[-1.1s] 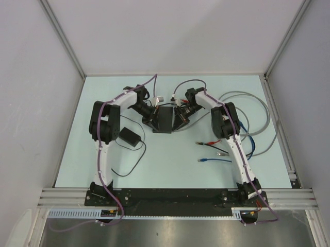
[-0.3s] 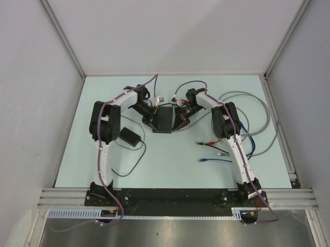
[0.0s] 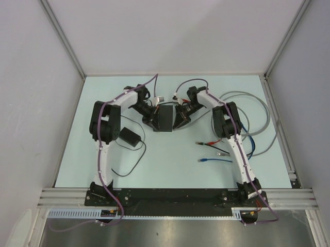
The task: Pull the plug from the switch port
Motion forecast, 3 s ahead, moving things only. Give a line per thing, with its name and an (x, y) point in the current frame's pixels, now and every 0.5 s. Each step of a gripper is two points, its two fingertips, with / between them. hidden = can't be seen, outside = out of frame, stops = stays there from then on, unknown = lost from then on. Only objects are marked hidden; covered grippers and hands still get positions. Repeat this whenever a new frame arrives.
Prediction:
grey ethernet cable: (236, 122) (237, 122) (240, 124) stops
robot's left gripper: (159, 130)/(159, 130) (159, 131)/(159, 131) (160, 117)/(160, 117) (161, 108)/(161, 108) (155, 108)/(157, 108) (143, 86)/(154, 92) (107, 59)/(124, 62)
robot's right gripper: (174, 129)/(175, 129) (177, 130)/(178, 130) (194, 118)/(194, 118) (229, 94)/(229, 94) (229, 76)/(236, 77) (205, 67)/(219, 66) (223, 59)/(239, 63)

